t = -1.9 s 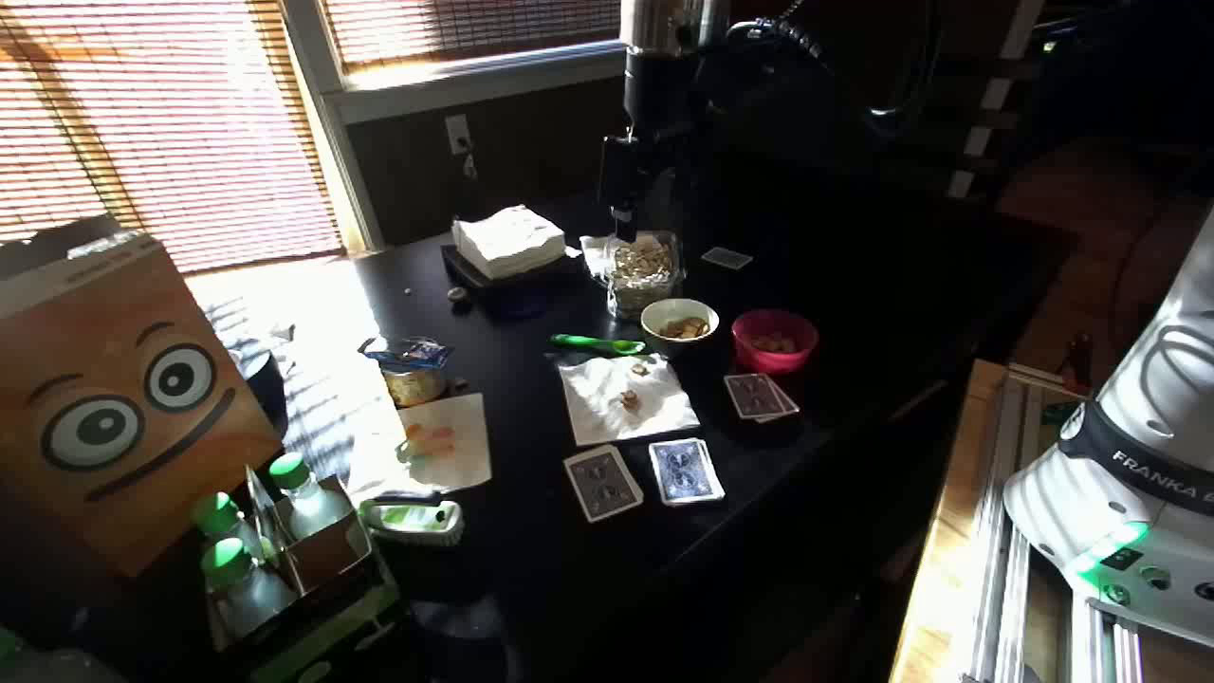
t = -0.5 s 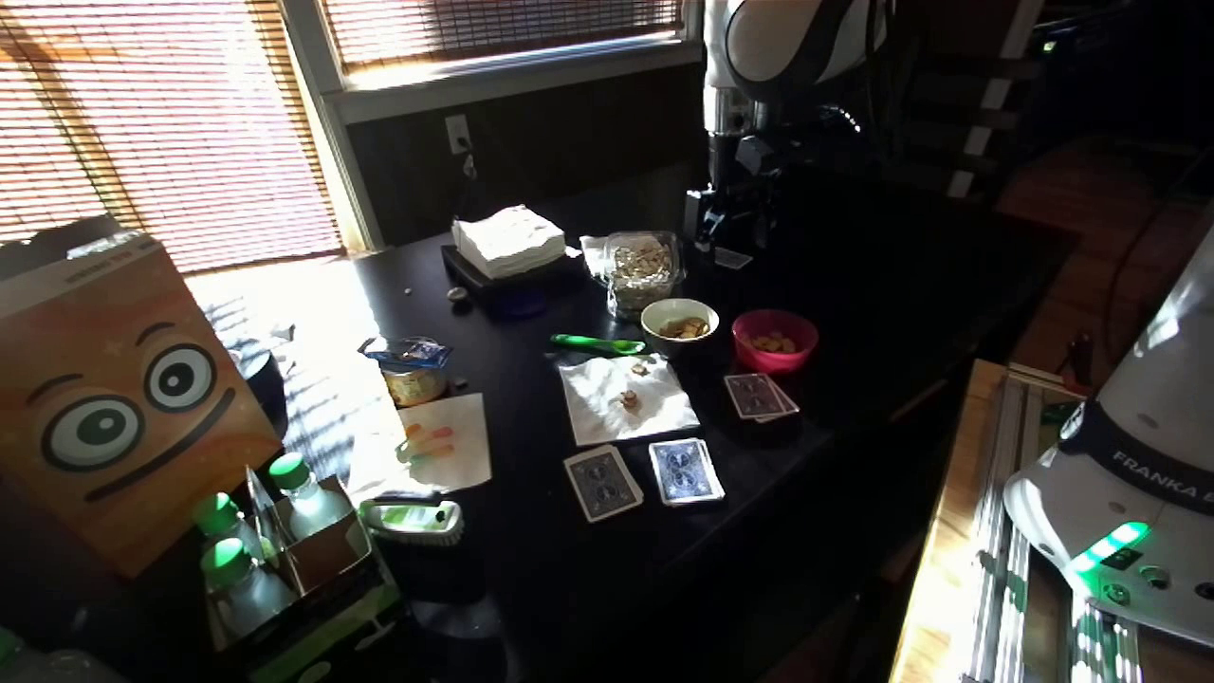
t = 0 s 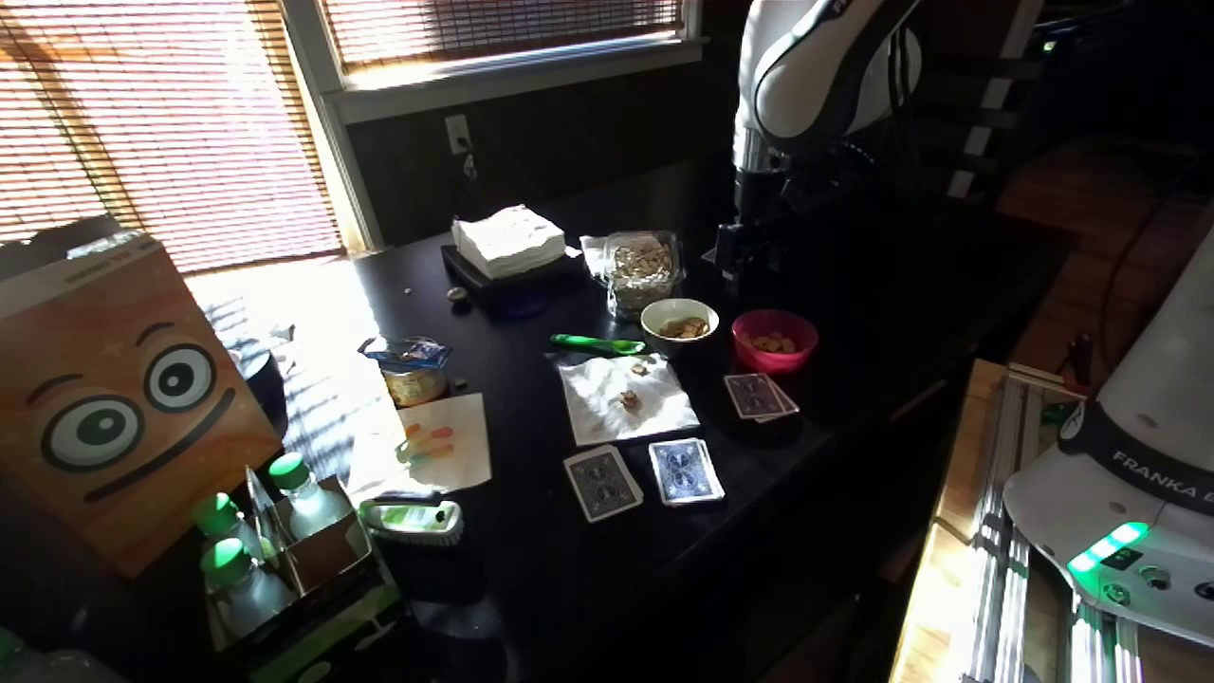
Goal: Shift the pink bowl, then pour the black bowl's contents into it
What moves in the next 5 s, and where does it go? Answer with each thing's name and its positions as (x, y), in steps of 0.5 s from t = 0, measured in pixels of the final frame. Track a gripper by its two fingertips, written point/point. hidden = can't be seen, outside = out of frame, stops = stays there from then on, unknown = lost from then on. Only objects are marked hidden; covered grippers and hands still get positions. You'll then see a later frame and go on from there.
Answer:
pink bowl: (774, 341) (774, 341) (774, 341) (774, 341) (774, 341) (773, 341) (767, 337) (762, 334) (785, 334) (793, 335) (736, 324)
gripper: (771, 268)/(733, 290) (788, 287)/(753, 310) (795, 294)/(763, 318) (802, 303)/(771, 324) (794, 315)/(769, 330) (784, 318)/(770, 326) (775, 319)/(773, 320) (781, 315)/(779, 316) (800, 313)/(799, 314) (806, 311)/(806, 312) (782, 296)/(782, 296)

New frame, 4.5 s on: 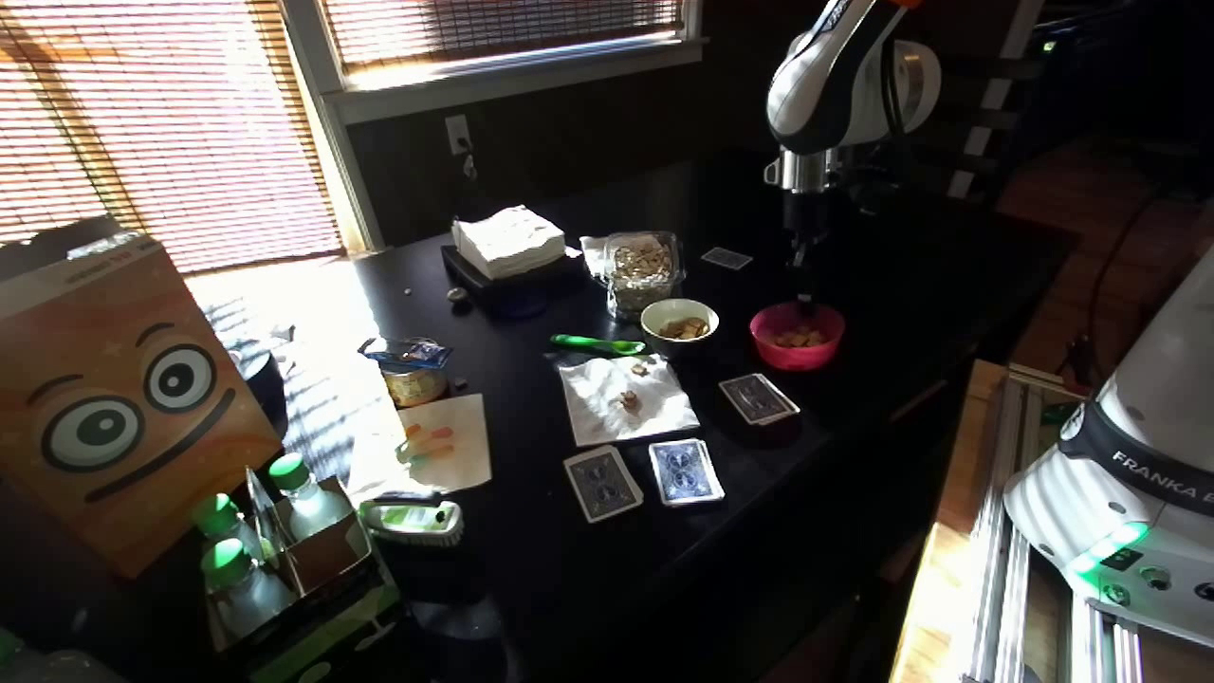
pink bowl: (797, 336) (740, 324) (683, 313) (623, 307) (557, 336) (524, 366) (509, 373) (513, 374) (520, 375) stops
gripper: (807, 312)/(806, 313) (785, 297)/(784, 298) (718, 280)/(717, 281) (640, 278)/(639, 279) (577, 311)/(576, 312) (546, 340)/(545, 341) (530, 348)/(529, 349) (524, 346)/(523, 347) (538, 343)/(537, 344) (546, 333)/(536, 347) (599, 274)/(574, 300)

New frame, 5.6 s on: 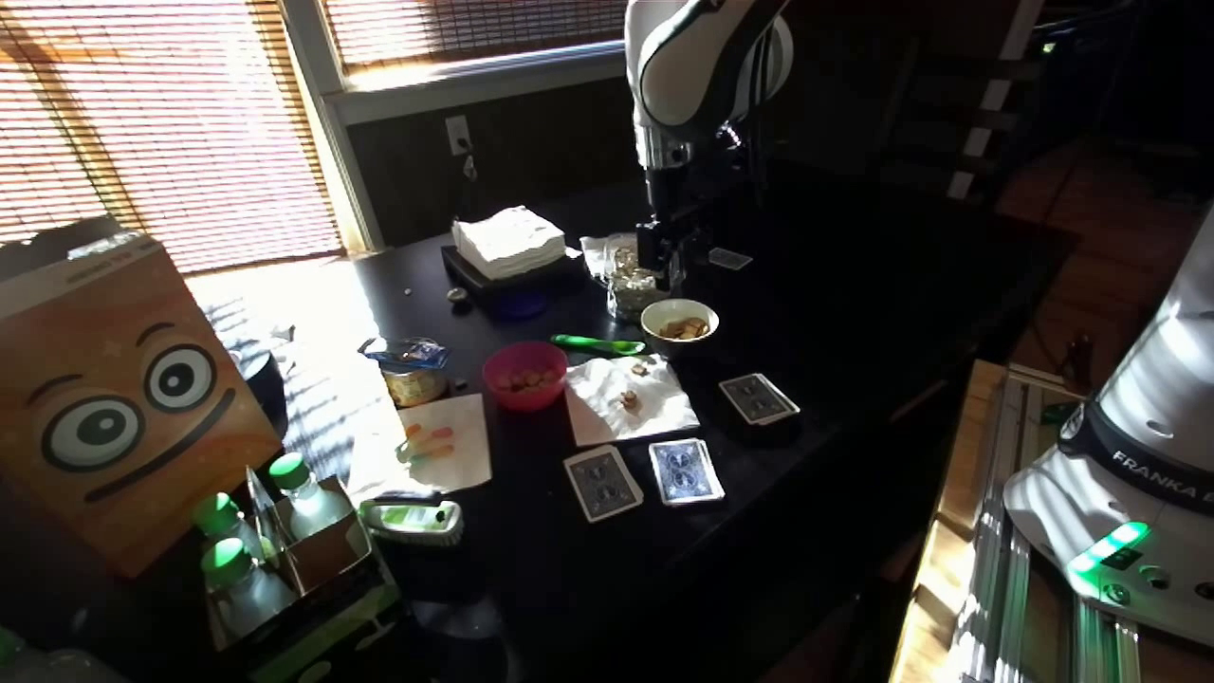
black bowl with white interior: (679, 328) (679, 328) (679, 328) (679, 328) (679, 328) (675, 328) (664, 326) (660, 325) (660, 324) (661, 321) (657, 314)
gripper: (701, 261)/(665, 287) (719, 273)/(679, 294) (717, 281)/(677, 299) (705, 290)/(671, 306) (697, 300)/(678, 310) (697, 300)/(674, 312) (687, 309)/(683, 311) (684, 305)/(681, 307) stops

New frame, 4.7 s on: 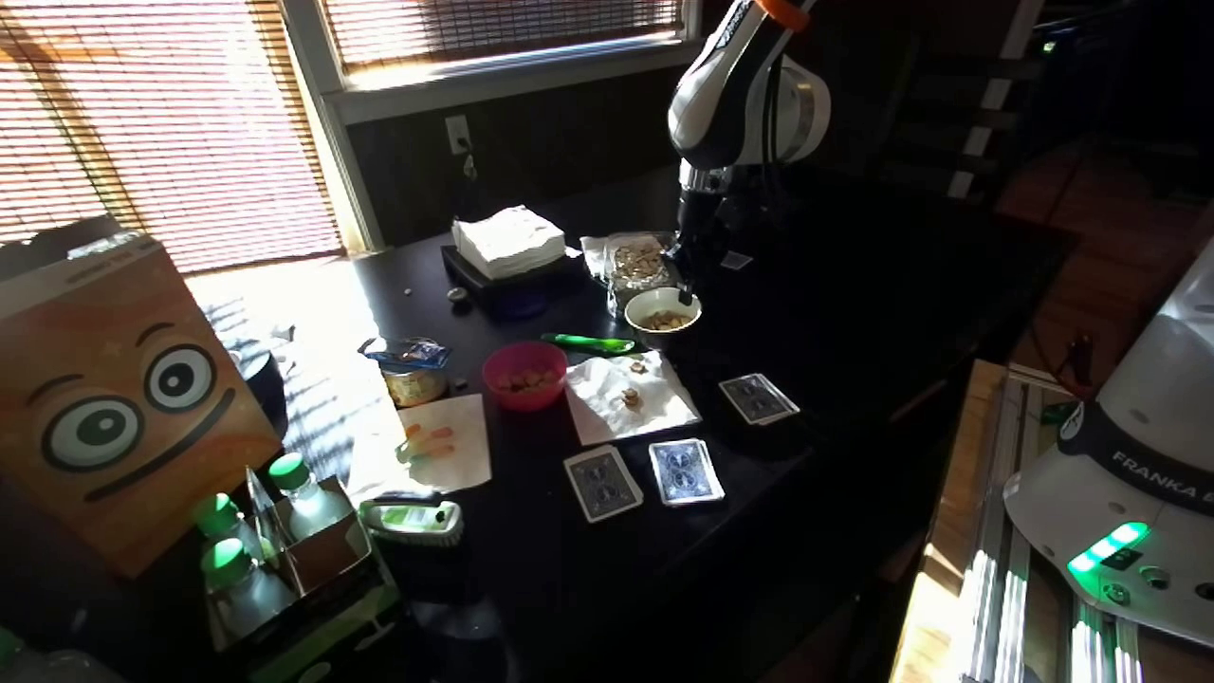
black bowl with white interior: (662, 319) (652, 309) (603, 299) (566, 298) (562, 298) (535, 286) (517, 275) (515, 276) (511, 268) (504, 270) (501, 284)
gripper: (688, 300)/(685, 301) (684, 291)/(681, 292) (637, 278)/(633, 279) (595, 281)/(591, 282) (596, 280)/(592, 281) (565, 271)/(562, 271) (543, 256)/(540, 256) (545, 260)/(542, 261) (541, 253)/(538, 254) (531, 251)/(528, 252) (527, 271)/(525, 273)

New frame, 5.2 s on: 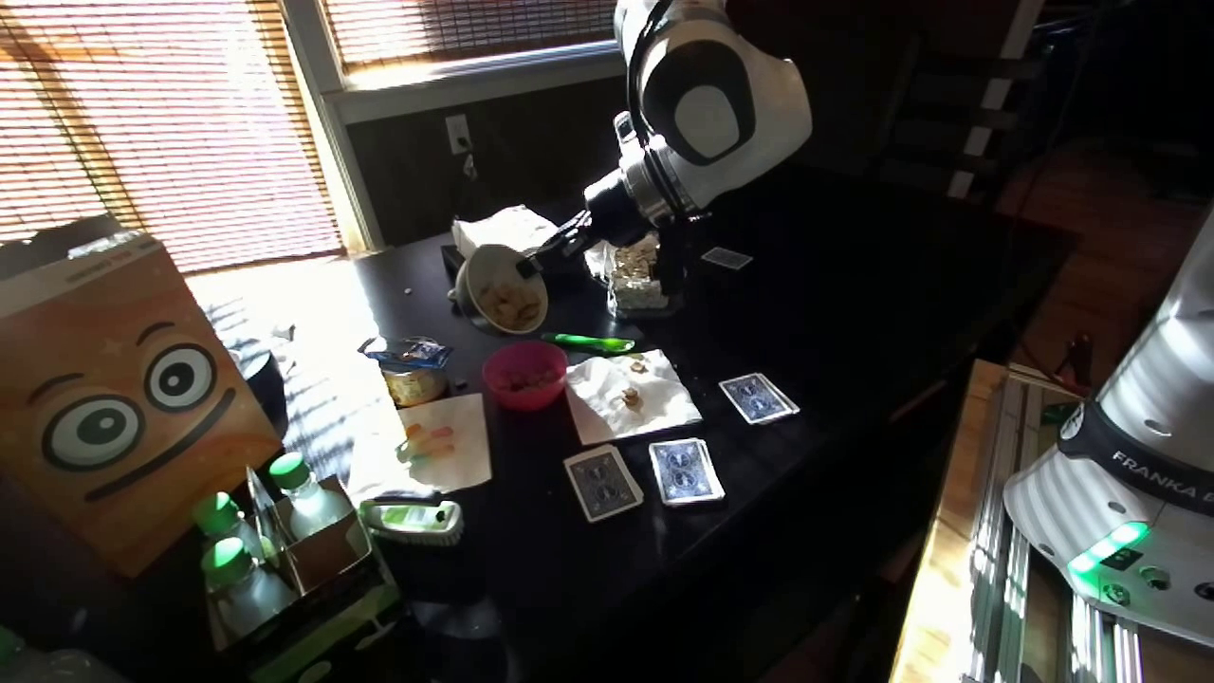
black bowl with white interior: (501, 290) (501, 281) (499, 285) (488, 276) (486, 256) (477, 260) (479, 267) (479, 264) (476, 256) (473, 247) (472, 246)
gripper: (524, 271)/(522, 274) (524, 260)/(522, 262) (521, 265)/(519, 268) (511, 261)/(509, 263) (508, 240)/(507, 242) (497, 241)/(496, 243) (499, 248)/(497, 251) (502, 252)/(501, 254) (493, 243)/(492, 245) (494, 234)/(493, 236) (494, 231)/(493, 233)

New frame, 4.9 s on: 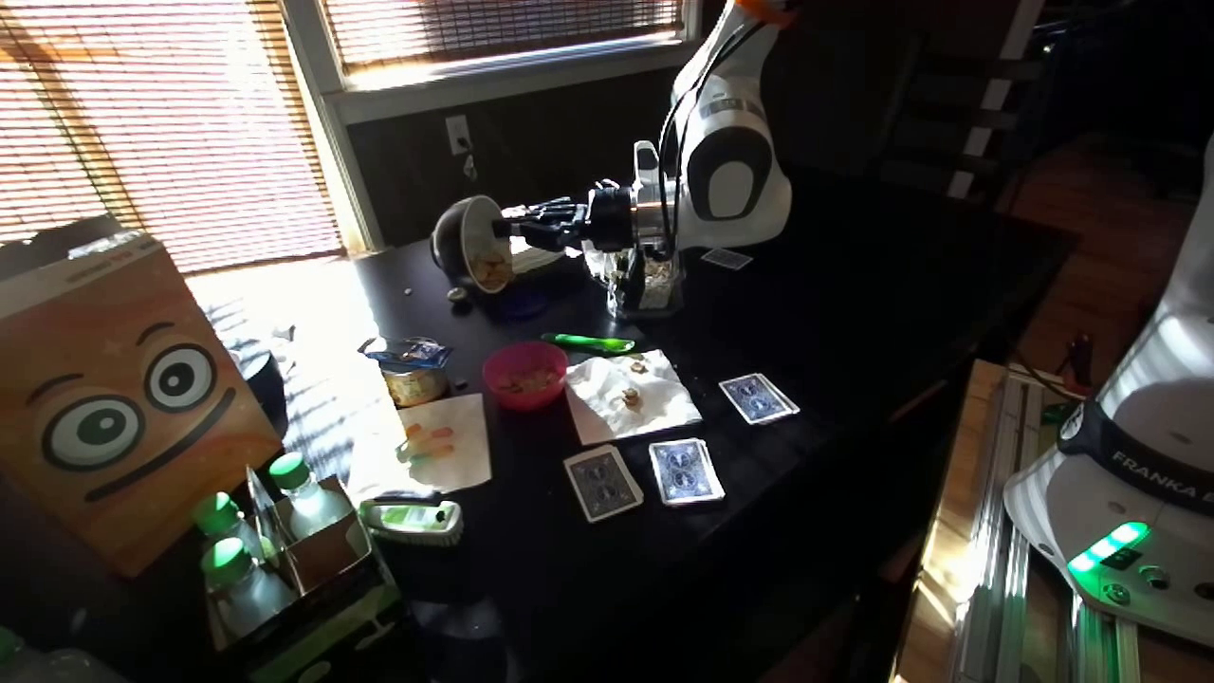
black bowl with white interior: (472, 245) (470, 248) (465, 241) (466, 239) (467, 237) (469, 243) (472, 250) (480, 258) (507, 268) (535, 278) (561, 283)
gripper: (495, 230)/(494, 232) (492, 235)/(491, 237) (489, 228)/(488, 230) (488, 225)/(487, 228) (491, 224)/(490, 226) (490, 225)/(489, 227) (489, 229)/(489, 231) (499, 240)/(498, 242) (523, 249)/(522, 252) (547, 255)/(546, 258) (570, 257)/(569, 260)

